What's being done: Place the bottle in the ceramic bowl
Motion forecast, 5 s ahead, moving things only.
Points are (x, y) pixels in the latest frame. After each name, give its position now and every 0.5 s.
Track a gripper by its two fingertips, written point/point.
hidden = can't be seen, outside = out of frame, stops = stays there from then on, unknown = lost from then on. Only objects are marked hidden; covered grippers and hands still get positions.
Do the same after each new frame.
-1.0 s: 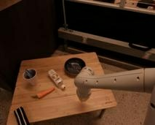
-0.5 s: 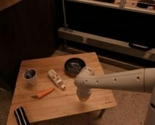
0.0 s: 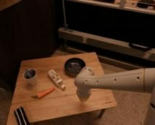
robot's right gripper: (83, 100)/(81, 100) (83, 100)/(81, 100) (83, 100)/(81, 100) (83, 97)/(81, 98) (74, 80)/(72, 81) (69, 73)/(65, 75) (70, 73)/(67, 74) (66, 72)/(64, 73) (60, 78)/(54, 81) (62, 77)/(51, 84) (63, 77)/(51, 86)

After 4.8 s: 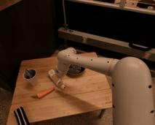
small white bottle: (56, 79) (56, 79) (56, 79) (53, 82) (51, 83) (56, 76) (64, 69) (72, 62) (80, 55) (77, 59) (75, 62)
robot's right gripper: (62, 77)/(51, 85) (62, 78)/(51, 86) (61, 79)/(50, 88) (58, 81)/(50, 88) (55, 85)/(54, 86) (58, 81)/(57, 82) (62, 67)/(61, 67) (71, 57)/(70, 57) (82, 58)/(81, 58) (79, 64)/(78, 65) (81, 69)/(73, 72)

